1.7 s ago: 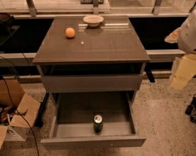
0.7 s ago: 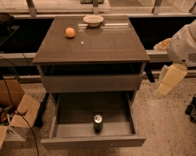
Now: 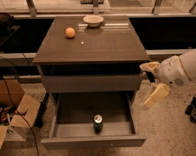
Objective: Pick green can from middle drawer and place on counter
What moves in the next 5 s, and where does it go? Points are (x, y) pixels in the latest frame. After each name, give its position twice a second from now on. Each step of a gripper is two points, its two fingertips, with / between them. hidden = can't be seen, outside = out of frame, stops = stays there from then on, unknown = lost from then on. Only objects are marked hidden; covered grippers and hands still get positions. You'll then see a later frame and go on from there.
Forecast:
robot gripper: (142, 108)/(140, 66) (137, 110)/(138, 70) (128, 115)/(131, 80) (117, 122)/(123, 91) (112, 125)/(119, 96) (109, 125)/(116, 98) (103, 127)/(110, 101) (99, 129)/(108, 105) (97, 129)/(107, 107) (94, 126)/(99, 113) (91, 124)/(95, 114)

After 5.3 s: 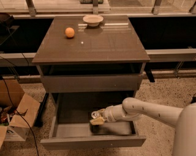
green can: (95, 120) (102, 109) (111, 97) (120, 81) (126, 56) (120, 41) (111, 35) (105, 35) (102, 35) (100, 36) (97, 39)
robot gripper: (90, 122)/(94, 113) (97, 111)/(101, 101) (107, 100)/(111, 88) (117, 85)/(120, 71) (122, 61)/(126, 45) (115, 46)/(119, 30) (106, 39)/(110, 24) (101, 39)/(103, 26) (98, 40)/(101, 26) (96, 41)/(99, 27) (96, 47)/(101, 25)

